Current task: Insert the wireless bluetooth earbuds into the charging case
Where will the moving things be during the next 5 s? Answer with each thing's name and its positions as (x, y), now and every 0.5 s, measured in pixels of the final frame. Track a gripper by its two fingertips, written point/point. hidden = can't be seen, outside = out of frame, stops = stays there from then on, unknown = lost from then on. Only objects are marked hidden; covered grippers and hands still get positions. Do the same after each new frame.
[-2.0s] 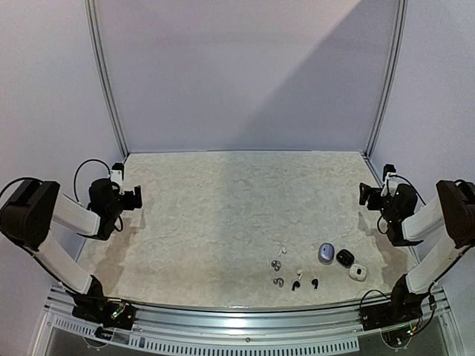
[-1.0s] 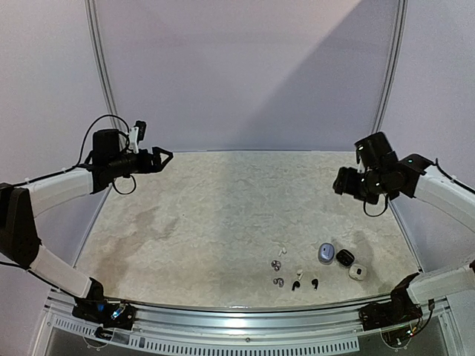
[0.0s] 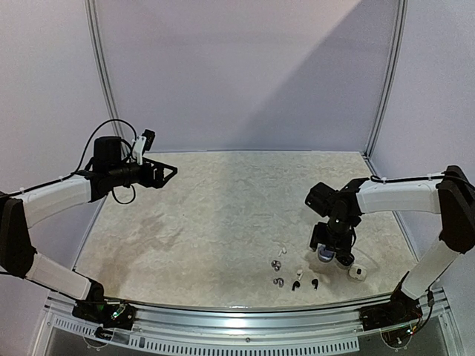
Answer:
purple earbud charging case: (326, 253) (324, 252) hidden (221, 155) hidden hidden (197, 165) (197, 164) (197, 160) (196, 157) (196, 156)
robot's left gripper: (158, 165)/(176, 171) (158, 165)/(177, 171) (161, 156)/(178, 162) (184, 149)/(190, 156) (187, 159)/(192, 165) (188, 165)/(189, 166) (189, 164)/(188, 167) (191, 162)/(190, 166) (191, 159)/(190, 164) (192, 163)/(190, 172) (195, 159)/(193, 168)
robot's right gripper: (316, 249)/(336, 254) (316, 254)/(330, 257) (296, 215)/(310, 215) (223, 165)/(232, 149) (191, 174)/(197, 155) (192, 175)/(198, 156) (205, 172)/(221, 145) (207, 170)/(212, 161) (206, 167)/(207, 163) (206, 163)/(207, 159) (205, 163)/(207, 158)

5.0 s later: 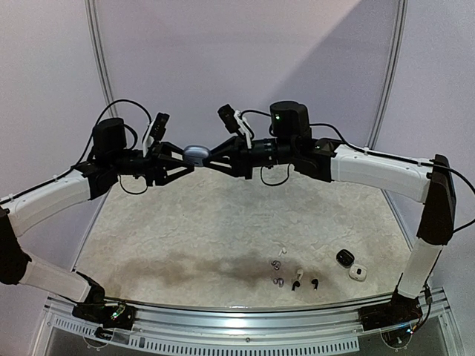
purple earbud charging case: (196, 156) (197, 162) (198, 169) (199, 174) (198, 177) (197, 181) stops
robot's left gripper: (195, 159)/(193, 168) (195, 160)/(194, 166) (195, 167)/(194, 174) (196, 175)/(196, 183) (196, 173)/(195, 181) (195, 181)/(194, 191) stops
robot's right gripper: (205, 163)/(207, 158) (203, 165)/(208, 155) (202, 165)/(208, 155) (200, 166)/(211, 149) (197, 182)/(207, 160) (198, 187)/(208, 168) (199, 190)/(208, 172) (199, 189)/(207, 174) (199, 186)/(207, 175) (201, 182)/(209, 168) (199, 179)/(203, 167)

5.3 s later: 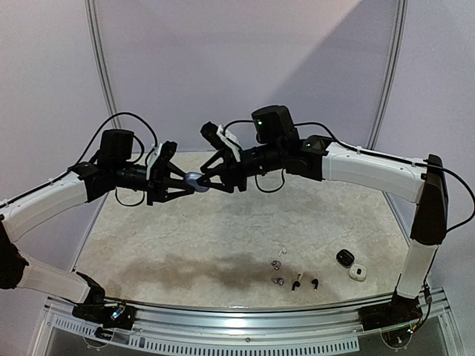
purple earbud charging case: (197, 182) (196, 183) (196, 182) (196, 180) (196, 178) (197, 177) (196, 179) (195, 182) (193, 168) (192, 157) (192, 154)
robot's left gripper: (194, 182)/(193, 190) (194, 183)/(193, 192) (195, 183)/(193, 196) (195, 183)/(194, 191) (195, 180)/(194, 187) (195, 176)/(196, 184) (193, 180)/(195, 187) (191, 181)/(193, 189) (184, 166)/(187, 175) (182, 148)/(187, 156) (182, 148)/(187, 156)
robot's right gripper: (200, 181)/(203, 170) (201, 186)/(202, 179) (200, 185)/(202, 178) (201, 184)/(202, 177) (200, 182)/(202, 175) (199, 183)/(202, 172) (202, 186)/(205, 175) (198, 194)/(201, 180) (217, 153)/(231, 149) (210, 146)/(224, 154) (198, 139)/(209, 148)

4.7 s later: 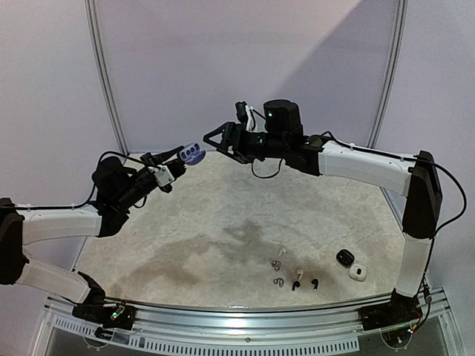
purple earbud charging case: (192, 154) (192, 153) (191, 151) (190, 150) (190, 148) (190, 156) (214, 170) (217, 182) stops
robot's left gripper: (182, 148)/(188, 157) (181, 147)/(186, 156) (181, 145)/(187, 153) (181, 142)/(186, 150) (182, 142)/(186, 150) (184, 148)/(193, 169) (187, 168)/(193, 205) (204, 180)/(203, 204) (207, 184)/(206, 202) (209, 181)/(210, 195) (211, 181)/(212, 188)
robot's right gripper: (204, 140)/(217, 149) (194, 144)/(204, 152) (190, 150)/(199, 158) (192, 153)/(196, 157) (192, 152)/(196, 157) (195, 159)/(198, 162) (219, 171)/(224, 171) (222, 185)/(223, 180) (222, 176)/(224, 172) stops

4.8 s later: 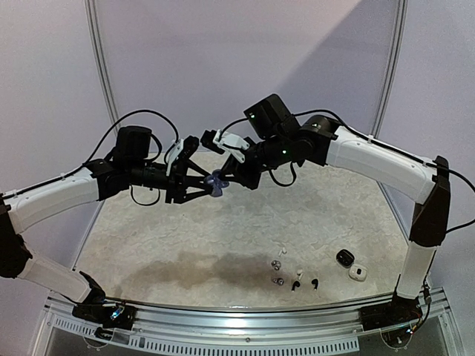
purple earbud charging case: (216, 183) (216, 183) (217, 172) (220, 150) (219, 149) (219, 150) (221, 159) (217, 168) stops
robot's left gripper: (210, 178)/(211, 191) (211, 181)/(212, 188) (211, 165)/(212, 171) (212, 150)/(212, 155) (212, 149)/(212, 155) (212, 149)/(212, 154) (211, 156)/(213, 173) (211, 169)/(211, 186) (211, 172)/(211, 188) (212, 172)/(211, 183) (212, 173)/(212, 181)
robot's right gripper: (220, 178)/(221, 174) (220, 179)/(221, 175) (235, 185)/(244, 169) (235, 147)/(242, 135) (230, 145)/(234, 139) (226, 147)/(228, 144) (230, 157)/(231, 155) (225, 162)/(227, 158) stops

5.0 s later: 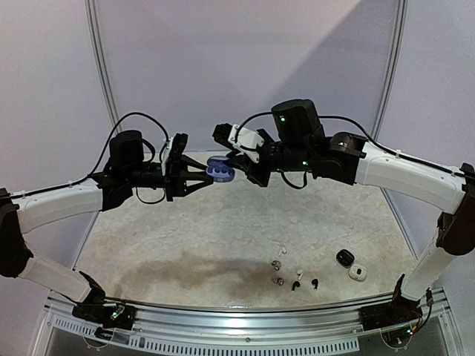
purple earbud charging case: (220, 169) (220, 168) (219, 169) (219, 170) (218, 169) (217, 167) (217, 167) (216, 172) (216, 177) (217, 181) (216, 185)
robot's left gripper: (212, 172)/(212, 181) (213, 173)/(213, 181) (216, 174)/(216, 182) (216, 174)/(216, 182) (216, 173)/(216, 184) (216, 173)/(216, 183) (216, 173)/(216, 181) (216, 178)/(215, 187) (216, 183)/(215, 193) (216, 185)/(216, 194) (215, 190)/(215, 197)
robot's right gripper: (225, 163)/(226, 159) (225, 163)/(226, 158) (224, 164)/(225, 160) (224, 164)/(225, 160) (223, 162)/(225, 158) (223, 161)/(224, 157) (222, 161)/(224, 157) (221, 166)/(225, 157) (222, 173)/(227, 162) (218, 168)/(228, 150) (242, 143)/(258, 138)

